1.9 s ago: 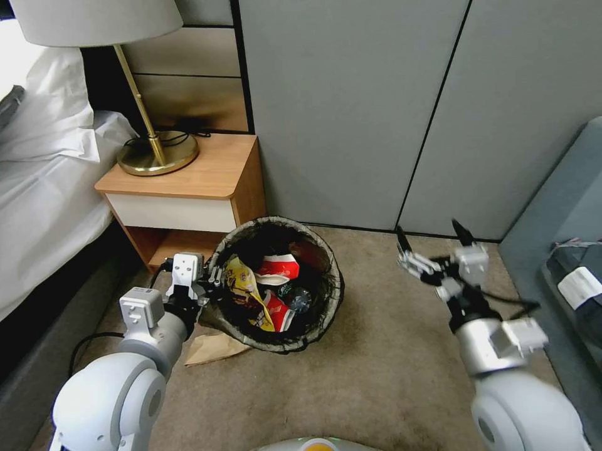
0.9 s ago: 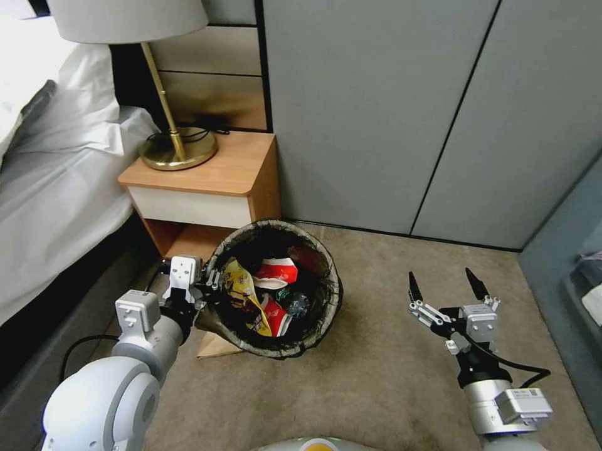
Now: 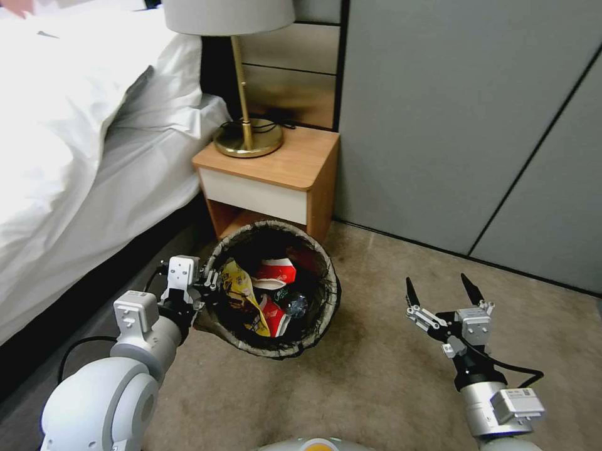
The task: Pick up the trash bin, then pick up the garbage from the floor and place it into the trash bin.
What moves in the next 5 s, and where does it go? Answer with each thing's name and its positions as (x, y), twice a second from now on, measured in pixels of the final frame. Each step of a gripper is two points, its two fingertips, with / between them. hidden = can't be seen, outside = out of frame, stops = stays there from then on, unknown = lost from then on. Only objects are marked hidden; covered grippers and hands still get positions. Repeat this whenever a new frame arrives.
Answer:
brown paper bag: hidden (300, 320) (333, 325) (360, 329) stops
crumpled white tissue: hidden (159, 446) (189, 426) (213, 410) stops
robot's left gripper: (219, 255)/(221, 255) (219, 256)/(221, 256) (219, 256)/(221, 256) (219, 255)/(221, 255) (214, 255)/(215, 255) (206, 254)/(208, 254) (211, 250)/(212, 250) (215, 248)/(216, 248) stops
robot's right gripper: (461, 277)/(408, 280) (458, 280)/(406, 284) (455, 282)/(404, 287) (449, 287)/(400, 292) (416, 295)/(377, 303) (399, 306)/(367, 315) (396, 320)/(367, 328) (389, 320)/(360, 328) (383, 323)/(359, 332) (375, 326)/(366, 329) (374, 329)/(373, 330)

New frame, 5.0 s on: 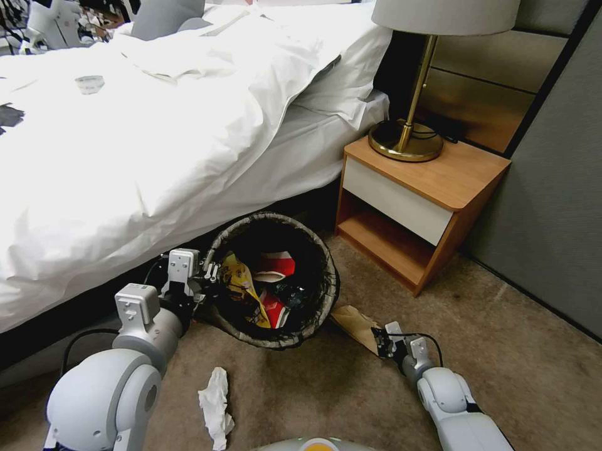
brown paper bag: (358, 328) (376, 287) (394, 245) (347, 236) (307, 233) (299, 252) (291, 271) (282, 284) (277, 286) stops
crumpled white tissue: (215, 408) (215, 408) (215, 408) (215, 408) (215, 408) (215, 408) (215, 408) (215, 408) (227, 401) (249, 391) (288, 379)
small red wrapper: hidden hidden hidden hidden hidden hidden hidden hidden hidden (158, 427) (200, 388)
robot's right gripper: (374, 329)/(373, 330) (381, 315)/(381, 315) (412, 249)/(412, 249) (389, 209)/(389, 209) (323, 239)/(323, 239) (308, 258)/(302, 262) (325, 247)/(296, 264) (400, 225)/(351, 239) (458, 256)/(406, 265) (456, 266)/(405, 274) (460, 272)/(409, 277)

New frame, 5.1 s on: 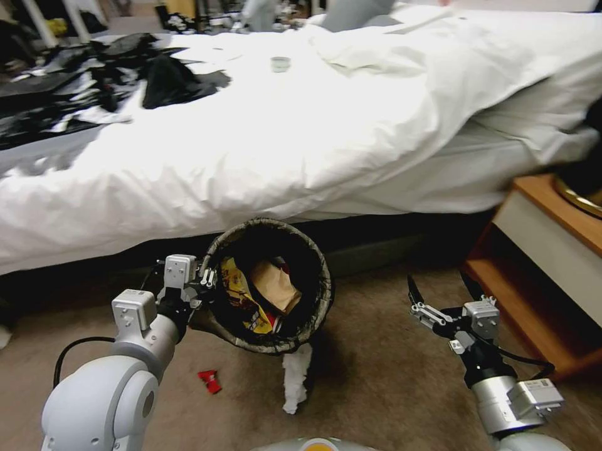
crumpled white tissue: (296, 377) (333, 377) (373, 388) (387, 396) (395, 400) (395, 400) (395, 400) (395, 400) (394, 397) (388, 390) (394, 371)
small red wrapper: (210, 381) (249, 361) (293, 355) (307, 352) (316, 350) stops
robot's right gripper: (461, 272)/(410, 277) (460, 276)/(410, 281) (465, 283)/(415, 287) (458, 320)/(413, 321) (443, 365)/(402, 367) (429, 379)/(395, 387) (429, 375)/(397, 384) (422, 374)/(391, 384) (414, 376)/(392, 384) (405, 377)/(399, 379) (408, 356)/(407, 356)

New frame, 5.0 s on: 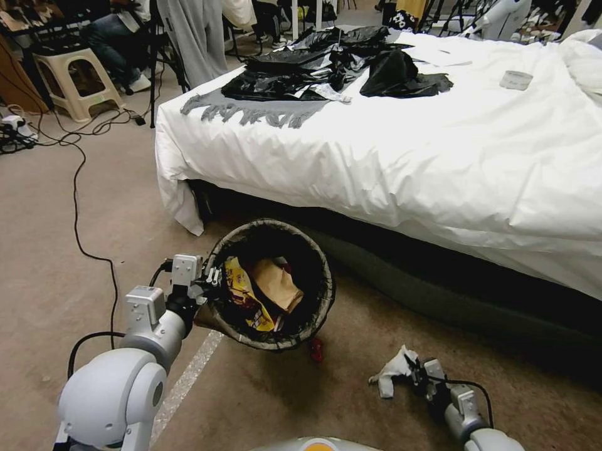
crumpled white tissue: (394, 371) (405, 294) (393, 233) (346, 224) (311, 237) (291, 256) (286, 274) (288, 282) (289, 286) (290, 290) (286, 292)
robot's right gripper: (408, 356)/(407, 356) (425, 286)/(424, 286) (412, 209)/(412, 209) (362, 200)/(362, 200) (320, 215)/(320, 215) (302, 231)/(302, 232) (301, 242)/(290, 252) (309, 241)/(279, 269) (319, 224)/(282, 257) (342, 225)/(302, 258) (373, 240)/(326, 278)

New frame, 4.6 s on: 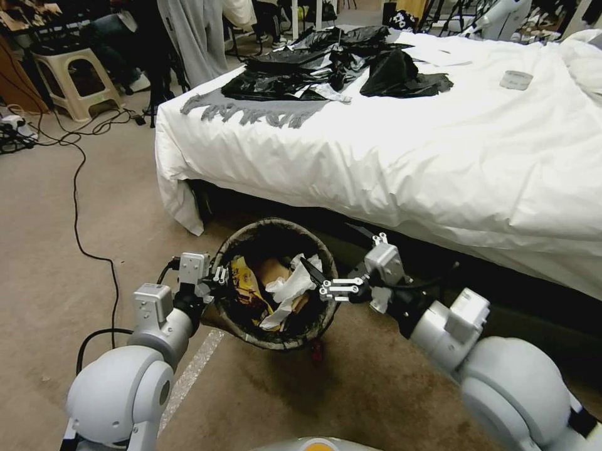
trash bin with black liner: (273, 285) (268, 286) (263, 287) (259, 288) (261, 290) (263, 292) (264, 291) stops
brown paper bag: (282, 287) (278, 288) (273, 288) (268, 289) (270, 291) stops
crumpled white tissue: (290, 291) (286, 292) (282, 293) (277, 294) (279, 295) (282, 296) stops
small red wrapper: (316, 350) (316, 350) (316, 350) (316, 350) (327, 350) (357, 357) (391, 368) (410, 379) stops
robot's left gripper: (226, 253)/(227, 253) (219, 254)/(221, 254) (211, 256)/(212, 256) (211, 258)/(212, 258) (213, 259)/(214, 259) (215, 259)/(216, 259) (215, 259)/(216, 260) (214, 257)/(215, 257) (217, 256)/(218, 257) stops
robot's right gripper: (345, 225)/(303, 259) (383, 243)/(336, 277) (439, 252)/(389, 260) (469, 277)/(416, 280) (470, 280)/(417, 284) (483, 280)/(430, 283) (480, 286)/(428, 289) (479, 298)/(429, 301) (457, 347)/(417, 351) (436, 374)/(401, 381) (426, 369)/(394, 377)

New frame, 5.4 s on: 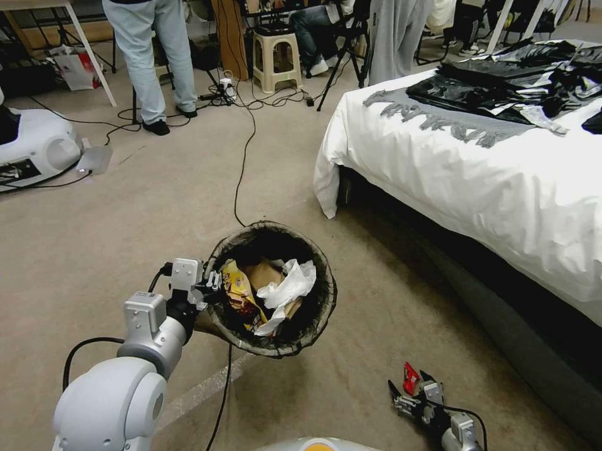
small red wrapper: (410, 379) (410, 379) (410, 379) (410, 379) (410, 379) (410, 379) (412, 371) (415, 328) (399, 266) (355, 226) (292, 237)
robot's left gripper: (218, 257)/(219, 257) (218, 256)/(220, 256) (220, 257)/(222, 257) (220, 258)/(222, 258) (221, 258)/(222, 258) (221, 258)/(223, 258) (222, 258)/(223, 258) (221, 257)/(223, 257) (222, 256)/(224, 256) (229, 255)/(231, 255) (230, 254)/(231, 255)
robot's right gripper: (421, 373)/(390, 382) (421, 376)/(391, 385) (421, 374)/(389, 384) (420, 367)/(389, 376) (416, 370)/(392, 377) (408, 371)/(400, 373) (405, 372)/(405, 372) (412, 333)/(412, 333) (416, 264)/(416, 264) (340, 216)/(340, 216) (278, 232)/(278, 232)

